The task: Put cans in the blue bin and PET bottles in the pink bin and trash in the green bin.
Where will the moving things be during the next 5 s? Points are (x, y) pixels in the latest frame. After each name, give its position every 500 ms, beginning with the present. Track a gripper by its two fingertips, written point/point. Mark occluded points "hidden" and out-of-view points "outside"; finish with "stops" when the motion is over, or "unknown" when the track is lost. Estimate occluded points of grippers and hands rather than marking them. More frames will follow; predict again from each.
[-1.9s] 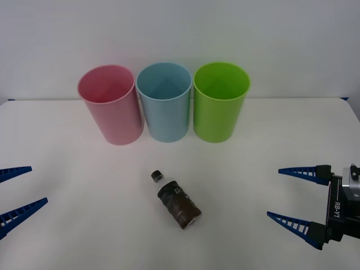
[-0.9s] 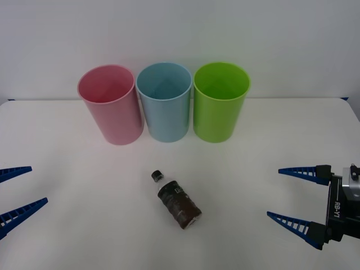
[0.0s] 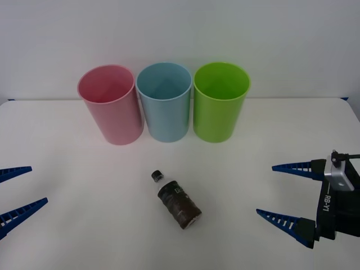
PET bottle with black cap and dark label: (178, 201) (178, 201) (178, 201) (178, 201) (178, 201) (178, 201) (178, 201) (178, 201) (177, 201) (173, 202) (161, 193)
robot's right gripper: (262, 210)/(275, 171) (228, 205)/(250, 170) (197, 199)/(222, 168) (179, 203)/(205, 175) (173, 211)/(199, 184) (171, 210)/(196, 184) (161, 209)/(186, 185) (157, 207)/(181, 184) (155, 211)/(178, 187) (163, 203)/(171, 195) (161, 197)/(167, 190)

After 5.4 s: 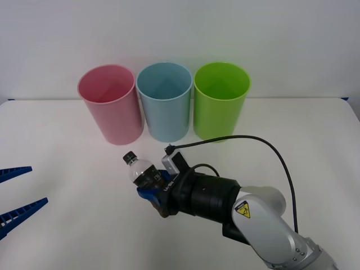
PET bottle with black cap and dark label: (151, 185) (155, 153) (163, 125) (128, 73) (89, 41) (78, 32) (85, 46) (92, 57) (107, 89) (119, 114) hidden
robot's right gripper: (142, 186)/(148, 179) (137, 153)/(144, 146) (158, 130)/(163, 122) (116, 74)/(122, 68) (71, 38)/(81, 34) (63, 33)/(73, 29) (75, 47)/(84, 43) (81, 56)/(90, 52) (80, 55)/(94, 49) (74, 56)/(101, 46) (63, 39)/(94, 28)

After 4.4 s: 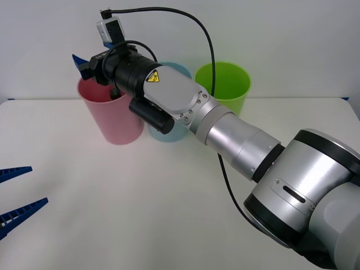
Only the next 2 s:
robot's right gripper: (74, 56)/(101, 46) (68, 49)/(97, 38) (91, 37)/(119, 24) (171, 108)/(187, 84) (218, 172)/(229, 141)

